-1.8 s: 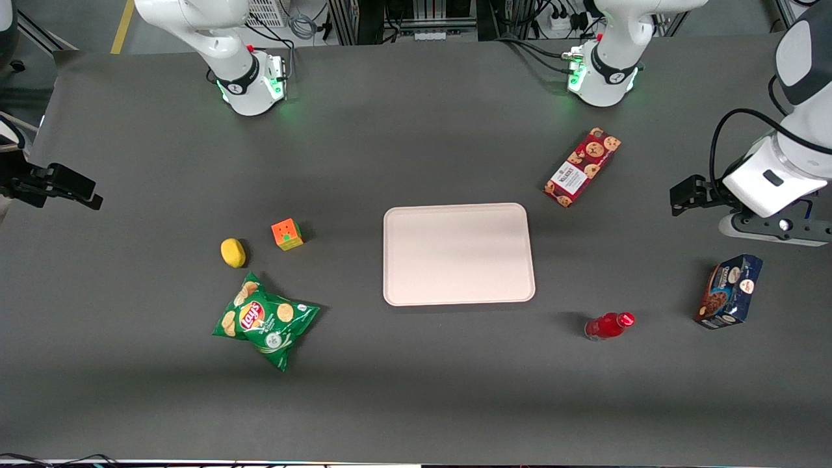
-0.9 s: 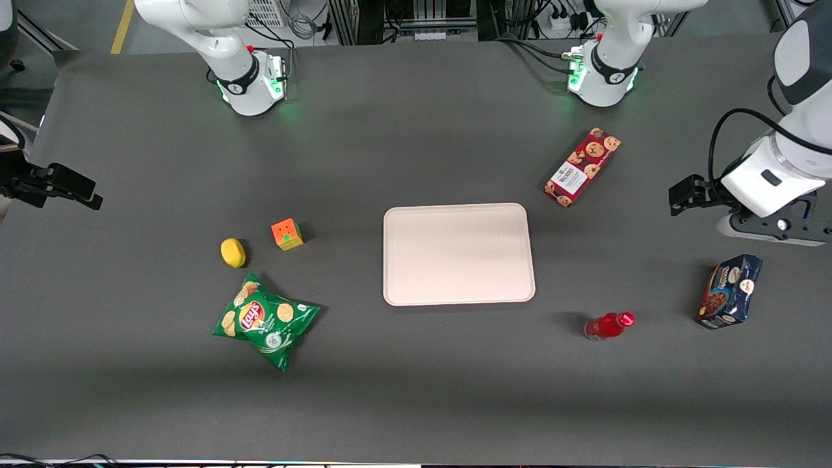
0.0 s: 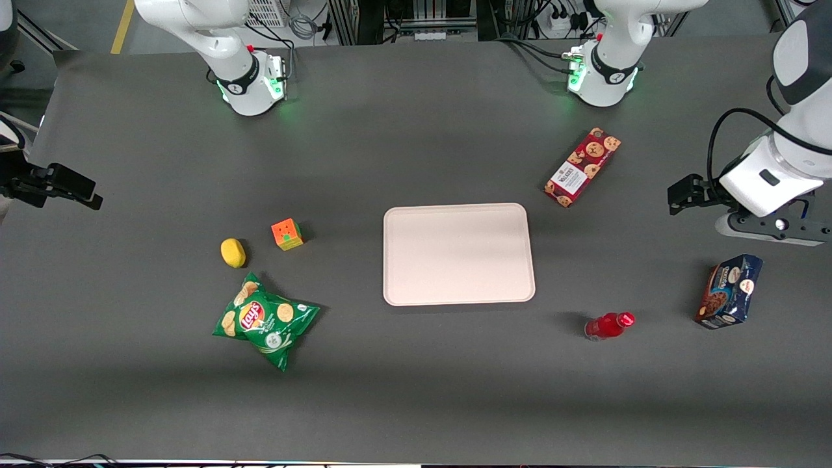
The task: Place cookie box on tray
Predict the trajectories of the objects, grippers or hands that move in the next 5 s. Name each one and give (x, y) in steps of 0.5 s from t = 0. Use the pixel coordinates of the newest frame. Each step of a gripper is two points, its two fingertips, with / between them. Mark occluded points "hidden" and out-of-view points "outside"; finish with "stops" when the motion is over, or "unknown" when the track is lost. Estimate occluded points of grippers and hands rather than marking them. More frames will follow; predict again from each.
right gripper: (671, 212)/(670, 192) (677, 210)/(676, 190) (734, 202)/(737, 182) (781, 197)/(787, 175) (779, 206)/(785, 187) (761, 225)/(766, 210) (737, 251)/(743, 239) (720, 263)/(731, 257) (712, 270)/(731, 275) (720, 270)/(732, 277) (735, 273)/(743, 276)

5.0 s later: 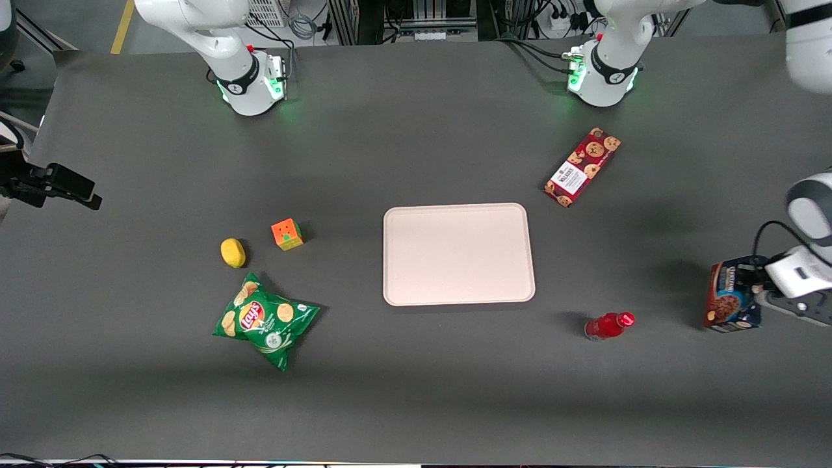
blue cookie box: (736, 292) (788, 274) (780, 251) (668, 231) (564, 234) (526, 248) (516, 254) stops
right gripper: (736, 273)/(744, 276) outside outside (665, 218)/(666, 207) (551, 217)/(557, 210) (514, 233)/(528, 231) (506, 243)/(524, 241) (506, 248)/(524, 246) (507, 252)/(525, 250) (503, 252)/(529, 251) (493, 250)/(535, 250)

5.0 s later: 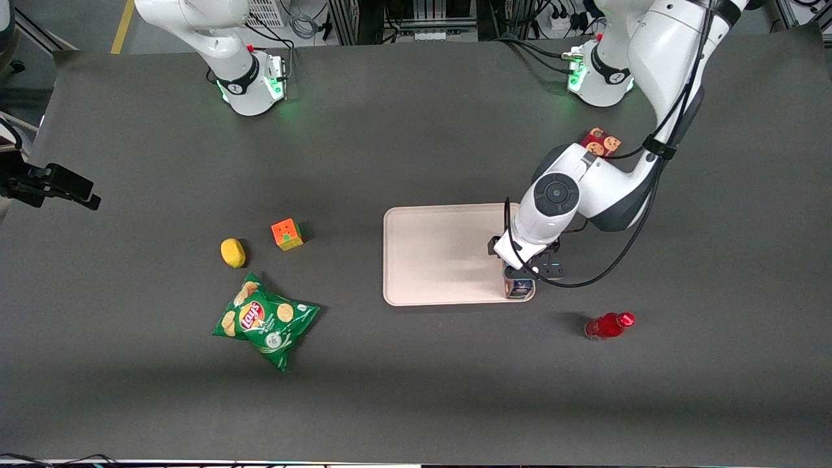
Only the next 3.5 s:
right gripper: (493, 250)/(536, 250) (487, 238)/(533, 237) (518, 207)/(552, 205) (628, 193)/(638, 179) (690, 194)/(689, 173) (685, 194)/(684, 174) (678, 204)/(677, 185) (666, 213)/(664, 194)

